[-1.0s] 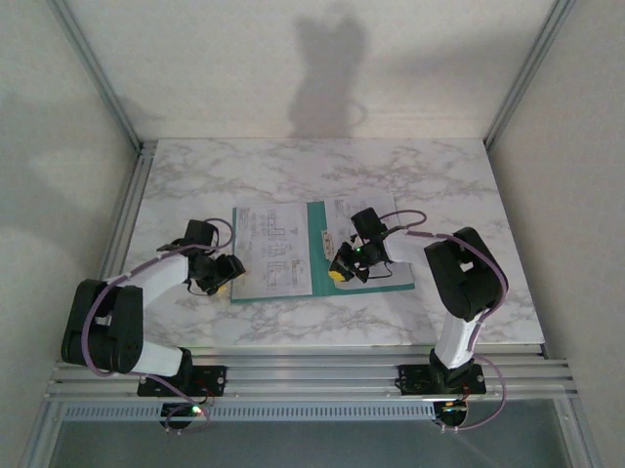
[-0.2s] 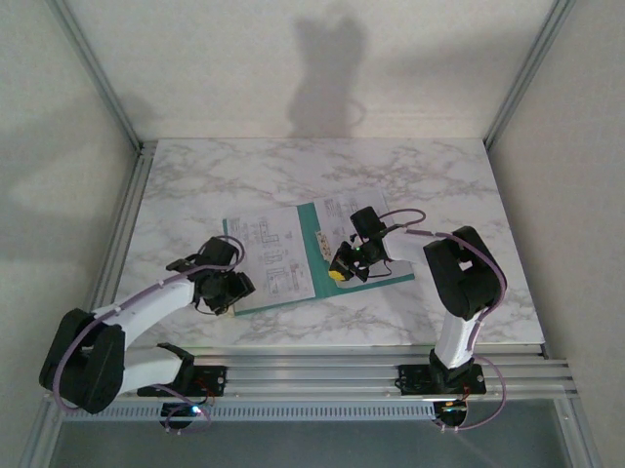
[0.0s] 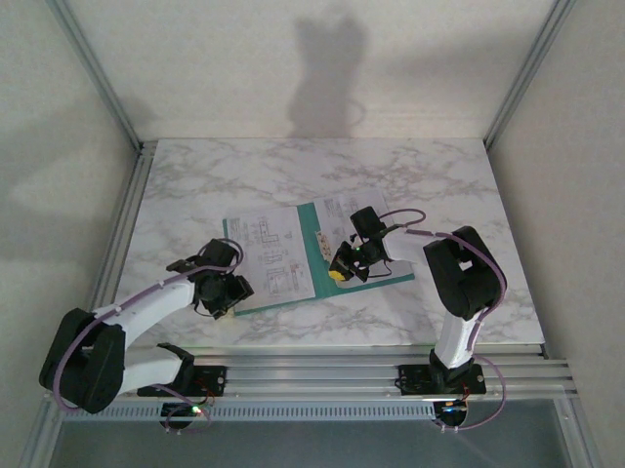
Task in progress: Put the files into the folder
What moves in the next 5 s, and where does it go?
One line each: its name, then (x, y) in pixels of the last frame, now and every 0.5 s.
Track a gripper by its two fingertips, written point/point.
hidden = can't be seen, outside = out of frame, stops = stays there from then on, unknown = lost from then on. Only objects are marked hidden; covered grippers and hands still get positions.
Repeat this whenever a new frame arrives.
green folder: (317, 252) (317, 252) (317, 252) (318, 249) (318, 247) (318, 244) (303, 234) (308, 224) (319, 224) (323, 225) (323, 228)
white printed sheet: (362, 237) (362, 237) (362, 237) (363, 237) (364, 238) (364, 240) (338, 236) (326, 229) (326, 228) hidden hidden
robot's left gripper: (229, 308)/(246, 295) (233, 315)/(251, 302) (235, 312)/(252, 300) (238, 303)/(250, 293) (245, 293)/(250, 289) (247, 278)/(247, 278) (231, 254)/(231, 254) (251, 236)/(252, 236) (307, 232)/(325, 232) (331, 227)/(365, 220) (245, 212)/(274, 193)
robot's right gripper: (331, 275)/(331, 275) (331, 275)/(331, 275) (331, 275)/(331, 275) (332, 275)/(332, 275) (332, 275)/(332, 275) (322, 264)/(332, 272) (352, 235)/(358, 240) (371, 265)/(374, 268) (370, 271)/(372, 272) (400, 256)/(408, 262) (385, 241)/(414, 256)

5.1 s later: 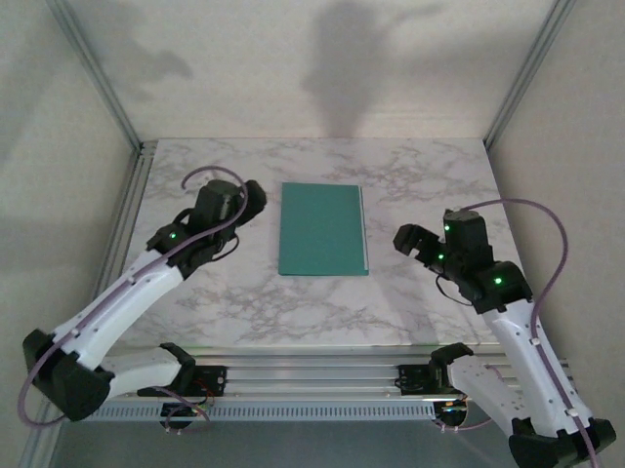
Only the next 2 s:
robot's left gripper: (223, 211)/(253, 190) (163, 249)/(198, 229) (156, 254)/(192, 235) (155, 253)/(190, 235) (151, 243)/(183, 226)
robot's right gripper: (402, 236)/(434, 254) (419, 257)/(454, 265) (422, 240)/(455, 247) (413, 227)/(444, 231) (410, 226)/(442, 229)

